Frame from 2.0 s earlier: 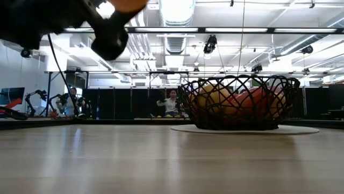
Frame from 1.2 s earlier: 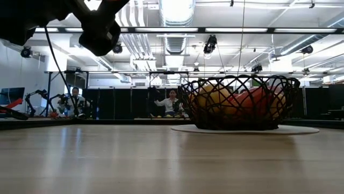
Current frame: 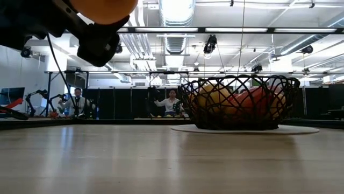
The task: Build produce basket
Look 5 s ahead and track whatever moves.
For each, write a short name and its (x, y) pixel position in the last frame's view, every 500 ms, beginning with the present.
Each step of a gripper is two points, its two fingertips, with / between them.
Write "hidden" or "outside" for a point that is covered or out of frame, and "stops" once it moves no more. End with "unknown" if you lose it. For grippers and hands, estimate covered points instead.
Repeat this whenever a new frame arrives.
orange: (103, 0) (163, 34) (241, 21) (260, 65) (261, 79) (260, 83) (258, 84) (253, 84) (251, 84) (257, 84) (255, 86)
robot's left gripper: (128, 16)/outside (143, 18)/outside (136, 66)/(130, 51) (146, 104)/(144, 93) (152, 106)/(152, 95) (152, 106)/(152, 96) stops
robot's right gripper: (110, 3)/outside (158, 42)/(155, 41) (247, 27)/(244, 30) (256, 73)/(266, 78) (251, 80)/(264, 89) (253, 60)/(265, 68) (260, 61)/(262, 68) (246, 76)/(247, 76) (244, 78)/(245, 77) (239, 68)/(240, 68) (250, 77)/(251, 77)

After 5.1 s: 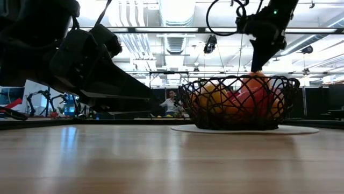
orange: (255, 86) (260, 88) (260, 89) (263, 92) (263, 92) (277, 93) stops
robot's left gripper: (151, 107)/(150, 97) (152, 106)/(151, 96) (152, 106)/(151, 96) (152, 106)/(151, 96) (152, 106)/(151, 96) (152, 106)/(151, 95) (142, 79)/(142, 68) (119, 17)/outside (118, 31)/(114, 9) (128, 39)/(125, 21) (105, 51)/(103, 46)
robot's right gripper: (250, 77)/(251, 77) (250, 86)/(251, 86) (248, 76)/(248, 76) (256, 90)/(256, 90) (252, 81)/(253, 81) (258, 84)/(259, 83) (237, 56)/(238, 57) (251, 41)/(250, 42) (269, 36)/(269, 36) (299, 44)/(299, 44) (299, 47)/(299, 47)

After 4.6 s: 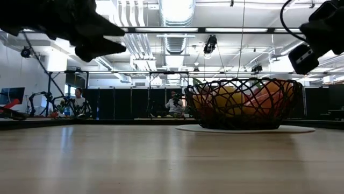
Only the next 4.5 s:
robot's left gripper: (126, 45)/(124, 31) (102, 53)/(101, 51) (87, 44)/(87, 44) (86, 52)/(86, 52) (86, 57)/(86, 57) (87, 61)/(87, 61) (88, 66)/(88, 66) stops
robot's right gripper: (300, 48)/(300, 48) (298, 47)/(298, 47) (297, 48)/(297, 48) (288, 56)/(288, 56) (286, 62)/(286, 62) (284, 73)/(284, 73) stops

